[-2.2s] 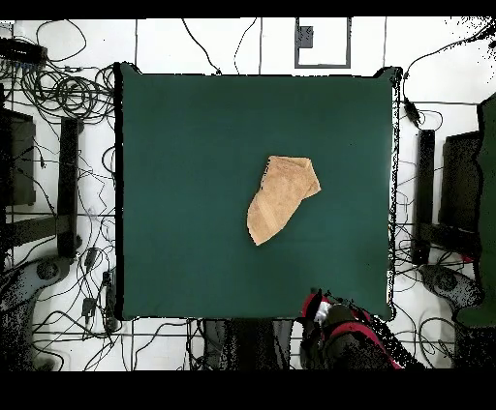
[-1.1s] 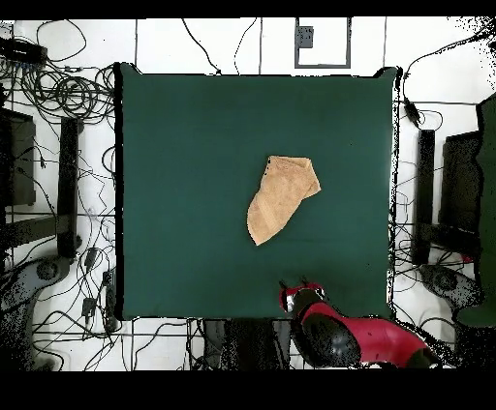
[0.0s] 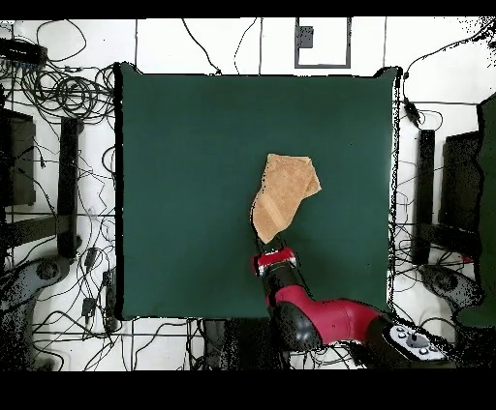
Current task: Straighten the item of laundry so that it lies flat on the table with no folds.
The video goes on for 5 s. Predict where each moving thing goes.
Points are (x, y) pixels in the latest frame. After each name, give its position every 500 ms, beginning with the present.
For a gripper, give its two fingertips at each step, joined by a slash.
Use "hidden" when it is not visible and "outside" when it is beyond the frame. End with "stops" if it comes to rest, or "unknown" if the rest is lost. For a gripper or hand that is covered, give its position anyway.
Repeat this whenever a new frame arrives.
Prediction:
gripper: (258, 237)/(273, 233) (274, 240)/(289, 237) (273, 239)/(288, 236) (261, 237)/(277, 234) (248, 231)/(263, 228) (242, 229)/(257, 225) (249, 248)/(262, 242) (269, 258)/(282, 254) (287, 263)/(301, 258) (276, 241)/(290, 235) (259, 223)/(272, 217)

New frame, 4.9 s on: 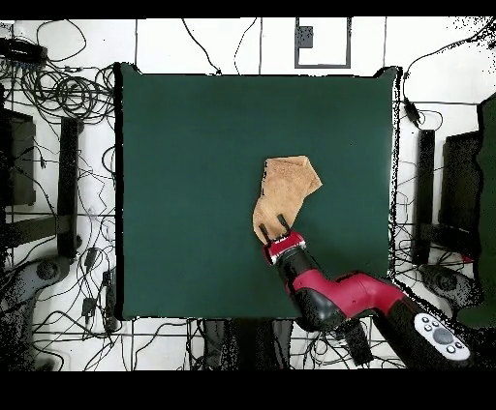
tan towel: (283, 196) (284, 197) (287, 199) (289, 203) (289, 205) (287, 203) stops
gripper: (260, 223)/(273, 217) (262, 233)/(274, 228) (269, 235)/(282, 231) (273, 239)/(284, 236) (282, 258)/(294, 255) (305, 274)/(317, 271) (311, 279)/(323, 276) (310, 268)/(320, 264) (304, 248)/(314, 242) (275, 225)/(286, 217) (257, 189)/(270, 181)

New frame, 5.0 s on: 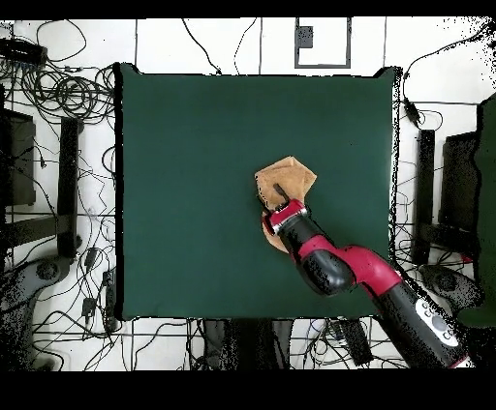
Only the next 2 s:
gripper: (259, 195)/(272, 187) (259, 176)/(274, 169) (283, 204)/(297, 198) (309, 235)/(320, 230) (302, 241)/(310, 237)

